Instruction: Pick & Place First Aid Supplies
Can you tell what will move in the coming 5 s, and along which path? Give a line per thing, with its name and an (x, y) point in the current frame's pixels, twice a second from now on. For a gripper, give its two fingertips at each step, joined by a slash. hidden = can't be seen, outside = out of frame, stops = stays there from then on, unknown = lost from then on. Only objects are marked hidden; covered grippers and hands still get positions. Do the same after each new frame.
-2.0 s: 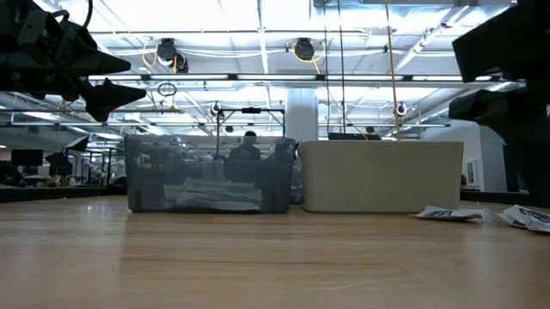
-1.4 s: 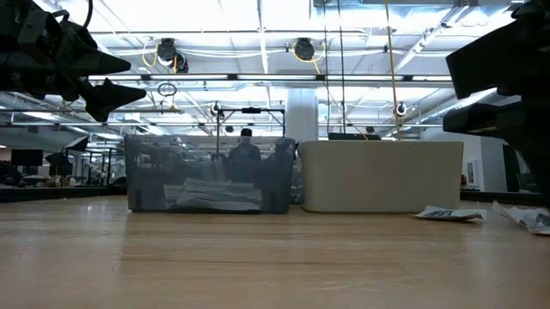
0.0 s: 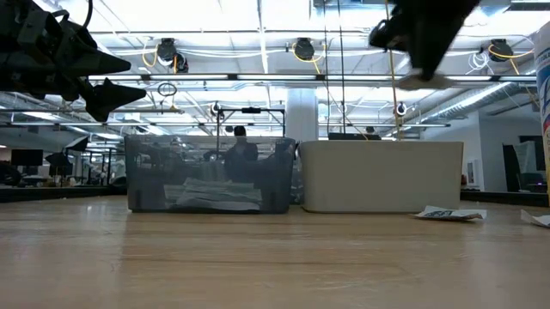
white printed packet: (424, 82) (380, 109) hidden hidden hidden hidden hidden hidden hidden hidden hidden
white printed packet: (541, 220) (541, 220) (541, 220) (541, 220) (541, 220) (541, 220) (541, 220) (541, 220) (541, 217) (541, 213) (538, 181)
robot's right gripper: (417, 62)/(417, 62) (367, 102)/(367, 102) (353, 140)/(353, 140) (359, 160)/(360, 161) (360, 145)/(362, 151) (400, 94)/(382, 106) (542, 74)/(484, 93) outside outside outside outside

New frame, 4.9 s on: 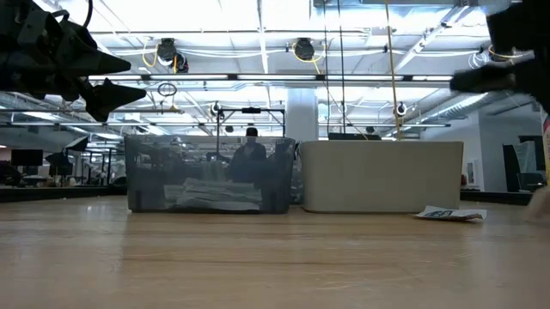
white printed packet: (544, 203) (512, 96) (406, 110) (375, 139) hidden hidden hidden hidden hidden hidden hidden
robot's right gripper: outside (517, 41)/(517, 41) (411, 70)/(411, 70) (376, 105)/(376, 105) (382, 152)/(382, 152) (383, 157)/(377, 159) (377, 108)/(372, 116) (401, 78)/(387, 90) (451, 65)/(426, 82) (484, 158)/(452, 164) (469, 199)/(449, 197)

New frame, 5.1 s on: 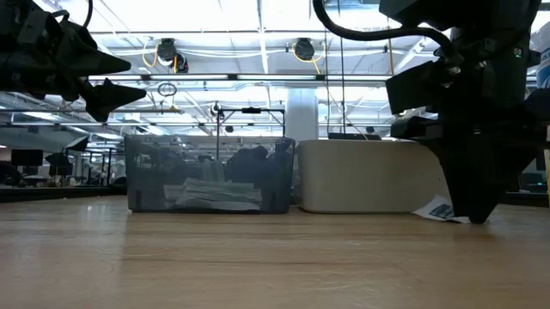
white printed packet: (447, 211) (451, 156) (423, 109) (388, 91) (359, 119) (348, 139) hidden hidden hidden hidden hidden
robot's right gripper: (468, 199)/(458, 198) (471, 145)/(470, 145) (445, 52)/(445, 52) (387, 74)/(387, 74) (364, 99)/(364, 99) (341, 142)/(341, 142) (340, 157)/(337, 159) (329, 123)/(326, 125) (356, 72)/(363, 68) (401, 65)/(411, 72) (411, 95)/(421, 101)

